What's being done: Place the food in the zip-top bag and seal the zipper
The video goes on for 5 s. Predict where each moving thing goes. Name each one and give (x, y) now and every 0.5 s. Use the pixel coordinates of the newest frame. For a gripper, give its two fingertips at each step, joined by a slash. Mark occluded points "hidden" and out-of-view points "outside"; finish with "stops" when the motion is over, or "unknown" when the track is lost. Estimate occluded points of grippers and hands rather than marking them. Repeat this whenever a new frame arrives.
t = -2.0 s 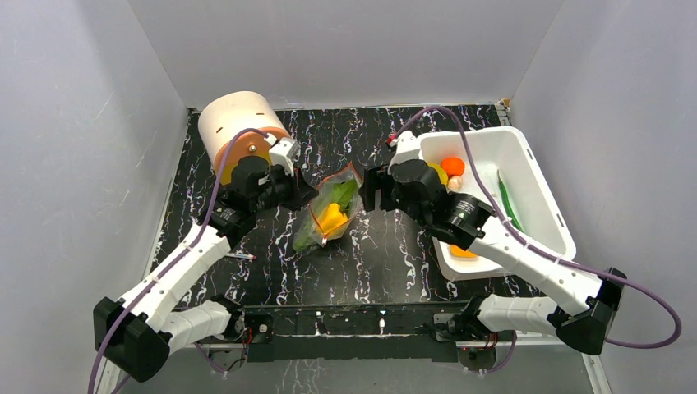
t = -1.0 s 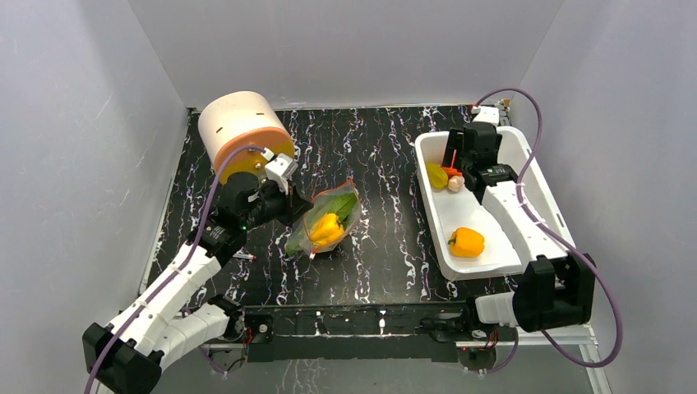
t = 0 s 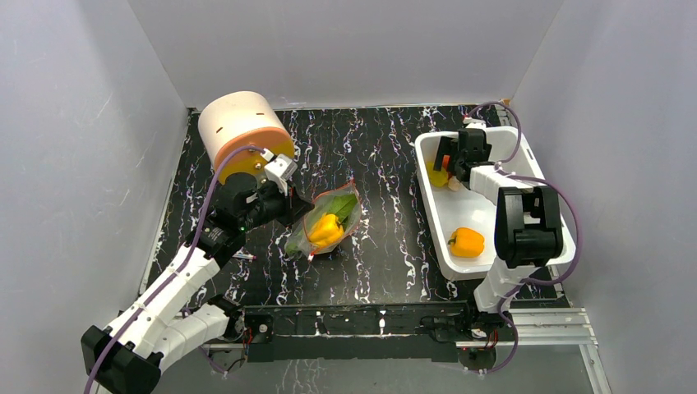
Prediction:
clear zip-top bag: (327, 221) (327, 221) (325, 221) (324, 220) (320, 205) (317, 189) (316, 198) (321, 208) stops
orange round fruit: (451, 167) (453, 169) (457, 167) (460, 165) (438, 160) (398, 169) (358, 189) (345, 200) (345, 211) (342, 205) (337, 198)
yellow bell pepper: (326, 230) (326, 230) (324, 231) (323, 230) (319, 219) (315, 200) (314, 208) (325, 220) stops
green leafy vegetable: (323, 222) (323, 222) (322, 223) (321, 223) (319, 211) (314, 191) (309, 198) (310, 211) (310, 215) stops
robot's left gripper: (313, 204)/(313, 204) (312, 205)/(312, 205) (311, 204)/(311, 204) (307, 200)/(307, 200) (306, 172)/(306, 172) (305, 166)/(305, 166) (316, 180)/(316, 180) (318, 182)/(318, 182) (319, 186)/(319, 186) (317, 187)/(317, 187) (315, 191)/(315, 191)
robot's right gripper: (441, 162)/(468, 167) (447, 162)/(468, 166) (450, 158)/(471, 163) (456, 154)/(477, 160) (420, 152)/(441, 155) (376, 167)/(395, 165) (333, 188)/(351, 183) (328, 198)/(348, 193) (330, 202)/(356, 196) (334, 192)/(361, 183) (378, 176)/(401, 171)

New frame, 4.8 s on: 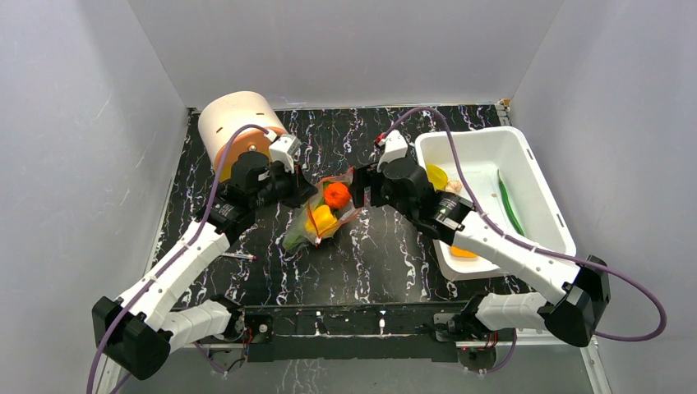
robot's right gripper: (350, 187)/(375, 180) (406, 163)/(428, 161) (453, 150)/(471, 153) (457, 166)/(470, 169) (453, 175)/(467, 179) (447, 183)/(461, 187) (452, 185)/(462, 189) (461, 169)/(471, 173) (437, 164)/(449, 167) (397, 166)/(408, 167) (350, 188)/(359, 187)

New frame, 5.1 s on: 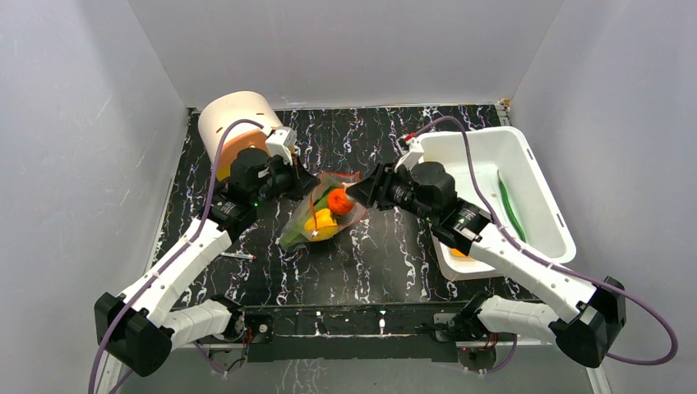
robot's left gripper: (319, 180)/(319, 180) (320, 179)/(320, 179) (319, 178)/(319, 178) (310, 180)/(310, 180) (307, 184)/(307, 184) (308, 191)/(308, 191) stops
robot's right gripper: (349, 190)/(358, 189) (321, 210)/(332, 209) (317, 205)/(340, 200) (341, 192)/(366, 183) (411, 156)/(438, 155) (434, 163)/(459, 167) (431, 173)/(455, 176) (428, 177)/(450, 181) (429, 176)/(450, 179) (431, 177)/(445, 180) (442, 174)/(455, 177)

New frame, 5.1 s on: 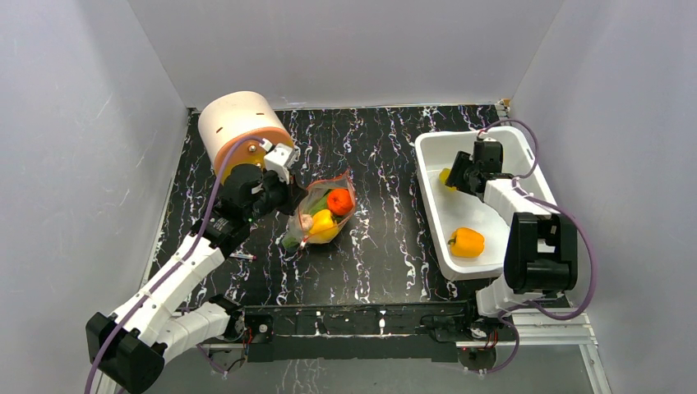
yellow starfruit: (449, 180) (433, 153) (397, 150) (355, 180) (332, 202) (326, 207) stops
robot's left gripper: (306, 191)/(306, 191) (309, 190)/(309, 190) (314, 185)/(314, 185) (319, 187)/(319, 187) (321, 188)/(321, 188) (325, 191)/(325, 191) (323, 189)/(323, 189) (312, 191)/(312, 191) (310, 196)/(310, 196) stops
robot's right gripper: (449, 181)/(462, 185) (450, 157)/(464, 161) (400, 158)/(415, 156) (356, 193)/(368, 184) (340, 216)/(351, 205) (333, 216)/(345, 207) (330, 209)/(350, 195) (368, 171)/(390, 162) (439, 147)/(461, 145) (478, 170)/(498, 170) (495, 188)/(512, 189)

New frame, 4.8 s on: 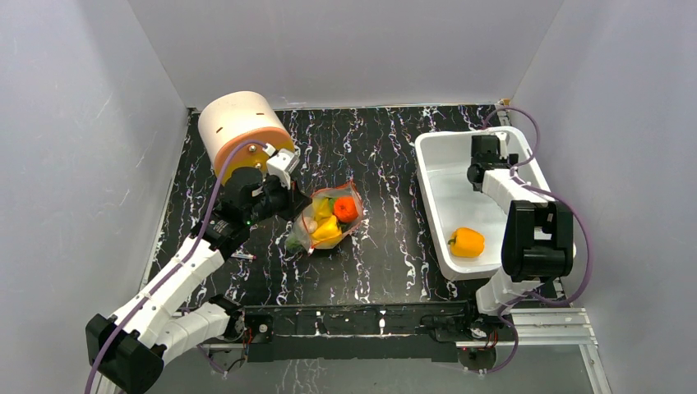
orange round fruit: (345, 209) (345, 210) (345, 210) (345, 210) (345, 211) (346, 211) (346, 211) (346, 210) (345, 211) (345, 217) (353, 221)
long green chili: hidden hidden hidden hidden (501, 204) (488, 202) (481, 191) (468, 180) (433, 163) (407, 158) (372, 175)
robot's left gripper: (311, 199)/(311, 199) (310, 199)/(310, 199) (307, 199)/(307, 199) (308, 199)/(308, 199) (308, 200)/(308, 200) (309, 201)/(309, 201) (311, 201)/(311, 201) (313, 198)/(313, 198) (314, 194)/(314, 194) (320, 193)/(320, 193) (326, 192)/(326, 192)
robot's right gripper: (492, 186)/(511, 186) (497, 192)/(506, 192) (499, 193)/(506, 193) (498, 189)/(506, 189) (497, 188)/(501, 188) (486, 184)/(488, 185) (480, 162)/(483, 162) (455, 150)/(458, 150) (419, 135)/(421, 135) (396, 143)/(398, 141) (361, 171)/(361, 168)

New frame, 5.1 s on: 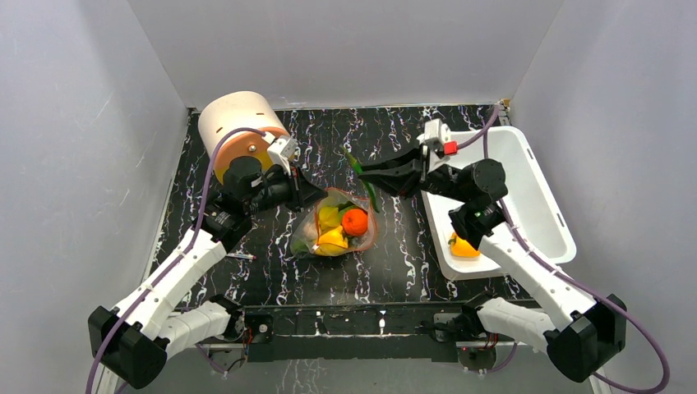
clear zip-top bag: (335, 224) (335, 228) (335, 231) (335, 232) (335, 232) (335, 231) (333, 222) (324, 213) stops
orange round fruit: (355, 222) (357, 226) (359, 232) (358, 236) (355, 233) (353, 226) (352, 220) (342, 217) stops
garlic bulb: (310, 231) (311, 233) (314, 235) (315, 238) (312, 242) (310, 248) (305, 247) (294, 226) (290, 218) stops
yellow starfruit: (329, 217) (333, 219) (335, 224) (336, 228) (332, 229) (324, 227) (320, 224) (316, 210) (314, 205) stops
long green chili: (363, 180) (341, 201) (335, 210) (341, 219) (343, 220) (340, 214) (338, 208) (329, 204) stops
yellow bell pepper: (332, 242) (334, 244) (334, 247) (334, 250) (335, 250) (335, 248) (332, 244) (318, 232) stops
green leafy vegetable: (321, 229) (322, 231) (322, 233) (322, 235) (321, 236) (320, 234) (319, 231) (312, 220) (310, 216) stops
robot's left gripper: (326, 192)/(326, 192) (330, 196)/(330, 196) (330, 198)/(330, 198) (329, 199)/(329, 199) (328, 201)/(328, 201) (327, 200)/(327, 200) (316, 187)/(316, 187) (313, 179)/(313, 179) (321, 177)/(321, 177) (325, 178)/(325, 178) (328, 174)/(328, 174)
robot's right gripper: (359, 173)/(360, 170) (331, 206)/(331, 202) (323, 208)/(323, 205) (331, 222)/(331, 219) (340, 225)/(340, 222) (344, 226)/(344, 215) (349, 202)/(363, 177) (388, 174)/(416, 166) (430, 169)/(455, 176) (453, 199)/(481, 218) (461, 222)/(488, 242)

